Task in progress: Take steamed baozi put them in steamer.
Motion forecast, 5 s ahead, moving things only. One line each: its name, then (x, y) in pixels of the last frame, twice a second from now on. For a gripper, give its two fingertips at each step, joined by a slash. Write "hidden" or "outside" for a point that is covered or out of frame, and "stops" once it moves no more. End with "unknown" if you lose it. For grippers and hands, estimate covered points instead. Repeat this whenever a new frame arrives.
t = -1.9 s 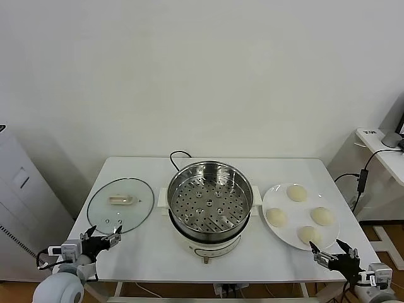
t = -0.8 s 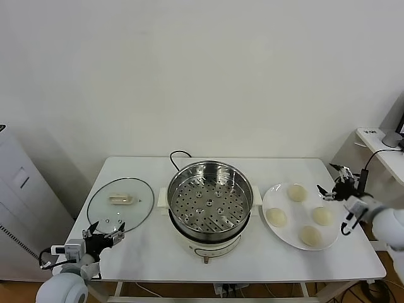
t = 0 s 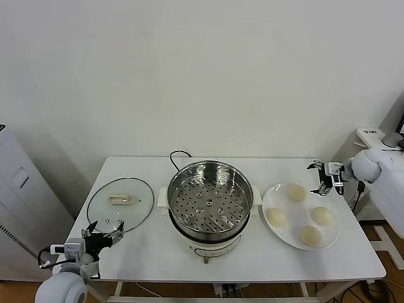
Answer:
white baozi: (297, 193) (297, 193) (297, 193) (295, 188) (294, 184) (271, 162) (236, 152) (214, 164) (211, 181) (209, 183) (207, 185)
robot's right gripper: (313, 162)/(316, 183) (306, 170)/(310, 190) (305, 174)/(307, 193) (303, 179)/(305, 191) (302, 175)/(303, 183) (269, 140)/(272, 149) (223, 140)/(232, 147) (214, 157)/(224, 160) (209, 175)/(220, 176) (205, 177)/(220, 179) (211, 165)/(234, 170)

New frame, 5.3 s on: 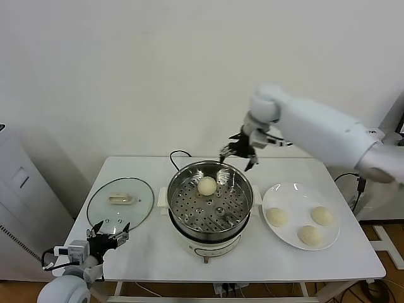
white baozi: (276, 217) (276, 217) (276, 217) (276, 217) (276, 217) (276, 217) (275, 188) (258, 173) (218, 179) (197, 190) (189, 199)
robot's right gripper: (235, 157)/(259, 165) (273, 163)/(290, 182) (282, 183)/(293, 203) (281, 195)/(290, 215) (279, 201)/(284, 217) (281, 203)/(284, 214) (287, 173)/(291, 184) (251, 155)/(254, 166) (217, 168)/(217, 180) (201, 180)/(201, 192) (195, 188)/(195, 201)

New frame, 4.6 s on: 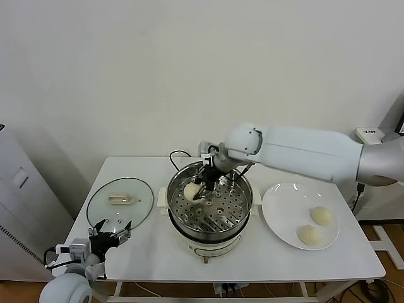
white baozi: (193, 193) (187, 201) stops
white baozi: (310, 235) (310, 235) (310, 235) (310, 235) (310, 235) (310, 235) (310, 235) (310, 235) (310, 235) (295, 203) (252, 169)
robot's right gripper: (199, 182)/(199, 194) (195, 188)/(194, 203) (199, 176)/(198, 198) (253, 153)/(257, 175) (298, 172)/(306, 194) (308, 197)/(319, 219) (310, 211)/(321, 233) (311, 218)/(319, 236) (312, 221)/(317, 233) (298, 182)/(303, 193) (241, 149)/(250, 159)

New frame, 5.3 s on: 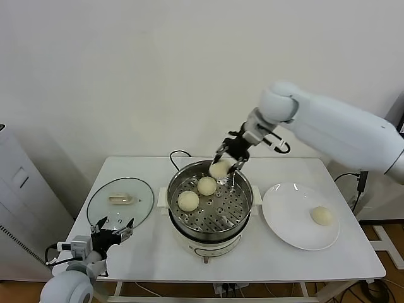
white baozi: (220, 169) (212, 202) (214, 218) (211, 223) stops
white baozi: (322, 216) (322, 216) (322, 216) (322, 216) (322, 216) (322, 216) (322, 216) (322, 216) (322, 216) (322, 216) (321, 208)
robot's right gripper: (213, 163)/(225, 171) (208, 199)/(223, 203) (211, 214)/(225, 214) (203, 217)/(225, 217) (210, 179)/(235, 183) (273, 148)/(293, 164) (316, 163)/(330, 183) (322, 181)/(334, 201) (321, 192)/(331, 212) (323, 200)/(331, 217) (328, 203)/(332, 212)

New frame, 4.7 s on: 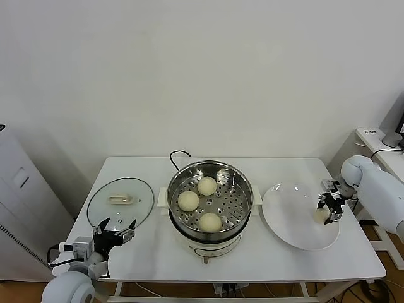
white baozi: (322, 216) (321, 202) (302, 185) (267, 178) (244, 184) (233, 192) (232, 197) (230, 203) stops
robot's left gripper: (117, 209)/(141, 210) (116, 209)/(141, 211) (117, 210)/(141, 211) (117, 209)/(142, 210) (116, 207)/(141, 209) (114, 207)/(139, 208) (113, 207)/(138, 208) (113, 207)/(138, 208) (113, 204)/(138, 204) (111, 196)/(136, 198) (100, 192)/(125, 200)
robot's right gripper: (325, 202)/(331, 214) (327, 196)/(331, 205) (305, 170)/(308, 180) (266, 164)/(268, 174) (244, 174)/(245, 185) (239, 182)/(240, 193) (236, 188)/(236, 203) (235, 168)/(232, 189) (254, 125)/(243, 142) (288, 123)/(268, 131) (334, 165)/(312, 165)

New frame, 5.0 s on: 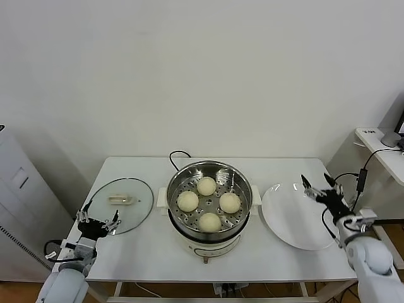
glass lid with cream handle: (121, 206) (121, 206) (121, 206) (121, 206) (121, 206) (120, 205) (117, 203) (107, 189) (109, 176) (133, 179) (157, 183)
robot's left gripper: (100, 192)/(125, 200) (105, 183)/(120, 197) (115, 179)/(122, 194) (119, 176)/(123, 190) (120, 171)/(123, 186) (121, 173)/(123, 183) (121, 176)/(122, 178) (111, 164)/(111, 165) (110, 148)/(111, 149) (137, 148)/(138, 149) (166, 154)/(166, 156)
robot's right gripper: (334, 165)/(312, 165) (336, 189)/(314, 189) (331, 195)/(309, 195) (326, 196)/(304, 196) (323, 196)/(302, 196) (323, 196)/(302, 197) (325, 196)/(304, 197) (327, 193)/(305, 194) (330, 191)/(308, 192) (332, 190)/(310, 190) (334, 191)/(312, 191)

